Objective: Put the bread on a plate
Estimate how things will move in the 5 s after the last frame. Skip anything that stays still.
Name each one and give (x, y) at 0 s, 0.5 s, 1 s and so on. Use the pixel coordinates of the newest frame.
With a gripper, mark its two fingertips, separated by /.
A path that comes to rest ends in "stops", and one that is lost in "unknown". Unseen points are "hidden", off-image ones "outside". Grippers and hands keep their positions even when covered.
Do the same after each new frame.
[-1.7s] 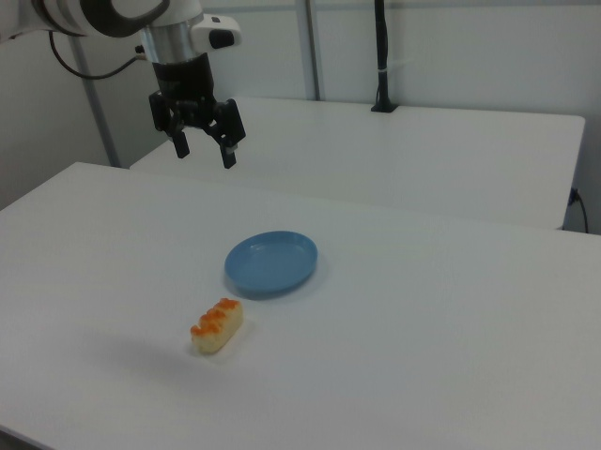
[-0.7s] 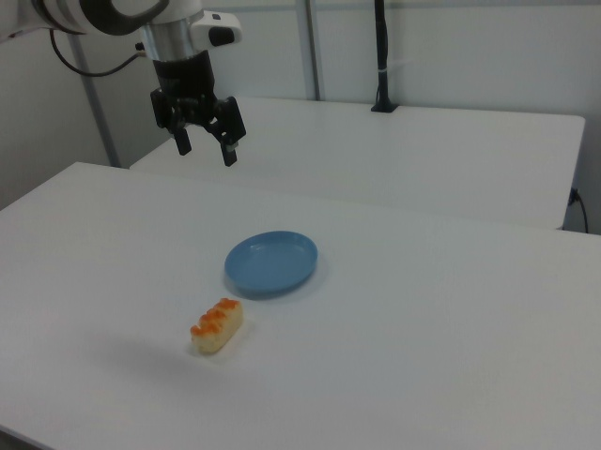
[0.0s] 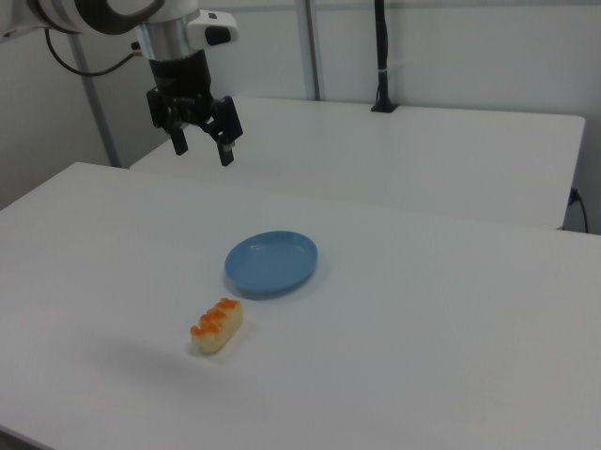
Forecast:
bread with orange top: (217, 325) (217, 325) (217, 325) (217, 325) (217, 325) (216, 324) (215, 323) (214, 321) (215, 321) (216, 321) (220, 310)
gripper: (228, 163)/(186, 154) (223, 167)/(181, 158) (219, 189)/(174, 181) (219, 235)/(176, 227) (223, 284)/(185, 276) (238, 317)/(201, 310) (241, 329)/(204, 322) (236, 322)/(199, 315) (231, 318)/(194, 311) (233, 326)/(200, 317) (225, 320)/(215, 317)

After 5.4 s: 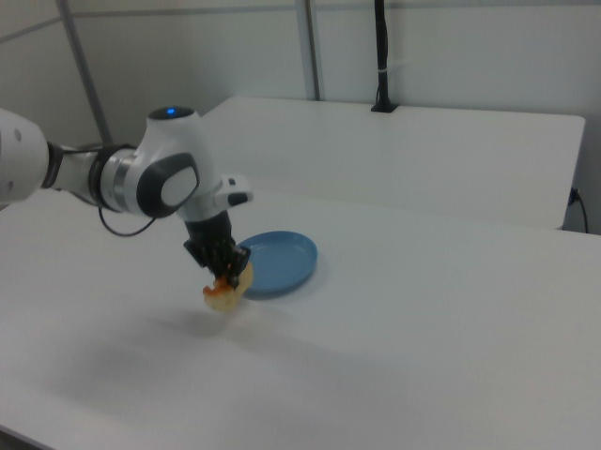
bread with orange top: (228, 285) (256, 263) (270, 256) (273, 259) stops
gripper: (236, 288)/(226, 285) (267, 250)/(258, 247) (277, 258)/(270, 255) (285, 260)/(261, 247) (279, 225)/(250, 211) (225, 162)/(191, 152) (213, 147)/(174, 139) (225, 150)/(186, 142) (224, 155)/(182, 148) (230, 157)/(190, 146) (215, 152)/(177, 139)

